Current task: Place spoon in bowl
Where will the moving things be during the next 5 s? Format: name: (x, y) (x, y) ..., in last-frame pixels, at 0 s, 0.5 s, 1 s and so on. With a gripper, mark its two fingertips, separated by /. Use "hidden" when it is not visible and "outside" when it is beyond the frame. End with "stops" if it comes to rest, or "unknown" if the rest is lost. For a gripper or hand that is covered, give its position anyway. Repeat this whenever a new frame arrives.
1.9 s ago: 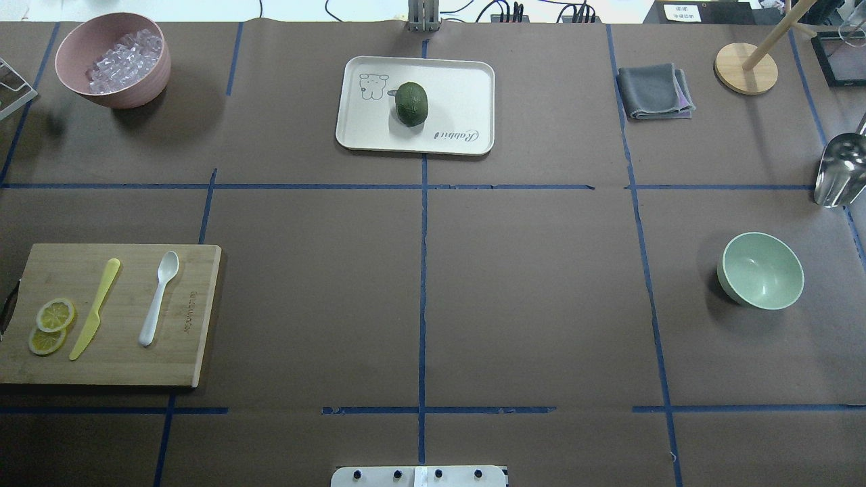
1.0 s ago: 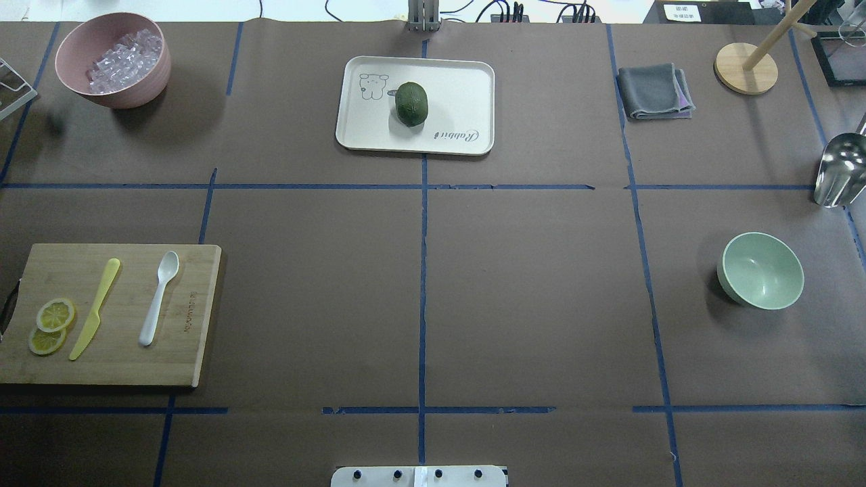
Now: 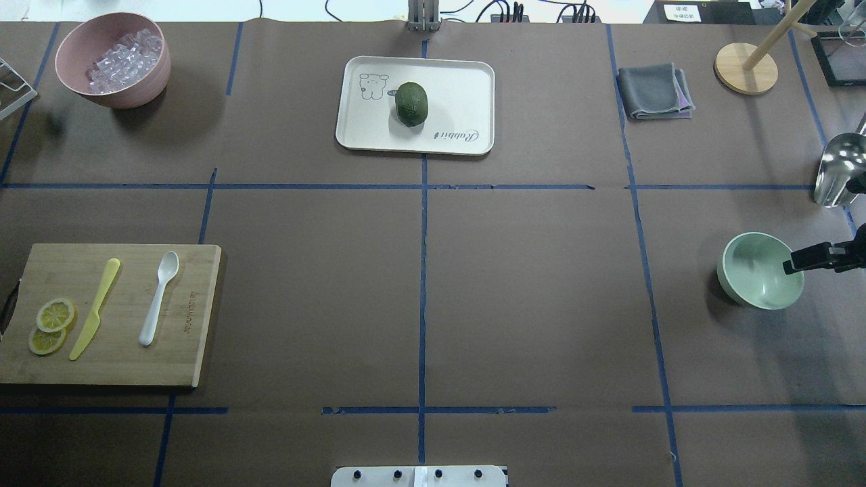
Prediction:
light green bowl: (760, 271) (760, 271) (751, 269) (698, 235) (583, 203) (481, 231) (419, 249) stops
robot's right gripper: (785, 268)/(831, 266) (774, 270)/(808, 267) (780, 267)/(782, 267) (740, 231)/(742, 231) (608, 209)/(610, 210) (493, 247)/(495, 248) (454, 263)/(456, 264) (438, 262)/(458, 270) (445, 225)/(496, 241) (557, 165)/(613, 170) (731, 150)/(784, 138)

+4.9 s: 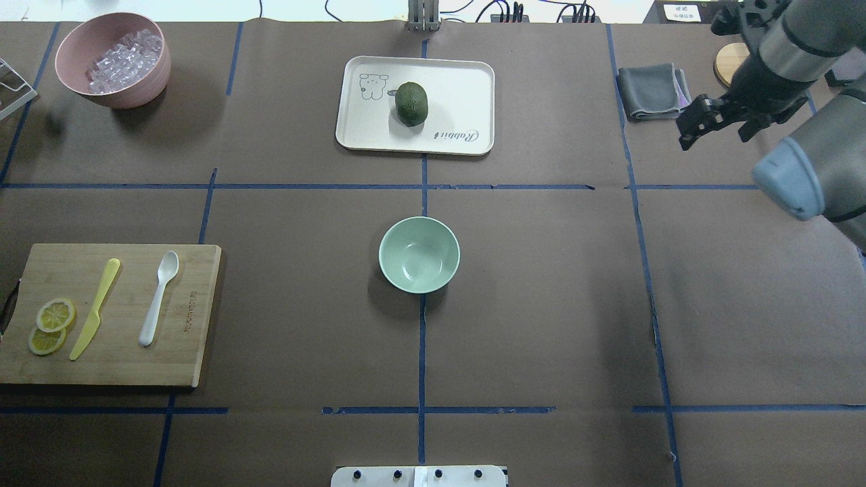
white plastic spoon: (160, 296) (160, 296) (160, 296) (160, 296) (160, 296) (159, 296) (159, 296) (160, 296) (167, 296) (274, 289) (373, 281)
robot's left gripper: outside outside (8, 200)/(54, 215) (91, 244)/(140, 253) (129, 275)/(177, 282) (139, 289)/(183, 297) (149, 294)/(179, 299) (162, 297)/(170, 298) (170, 296)/(178, 298) (245, 282)/(254, 283) (380, 284)/(390, 284)
robot's right gripper: (681, 147)/(735, 139) outside outside outside outside outside stops

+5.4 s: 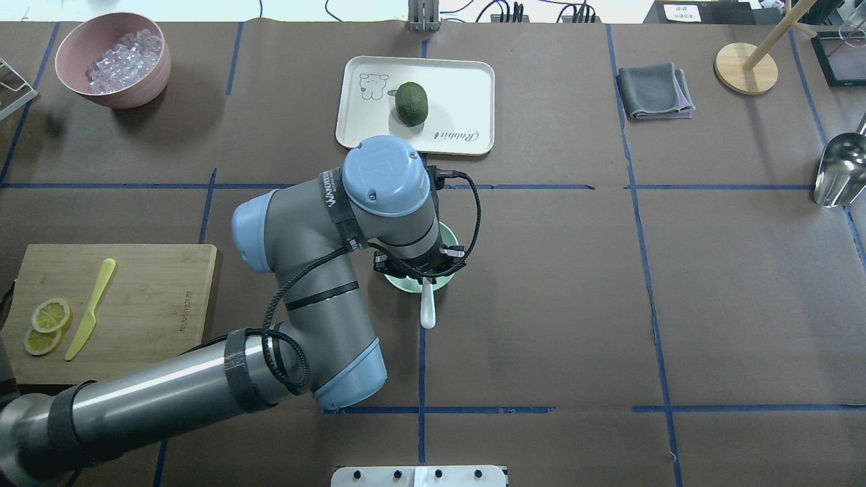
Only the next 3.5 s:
robot's left gripper: (426, 279)/(435, 279) (427, 270)/(437, 270) (401, 252)/(447, 251) (317, 206)/(371, 212) (165, 148)/(217, 160) outside/(30, 157) outside outside

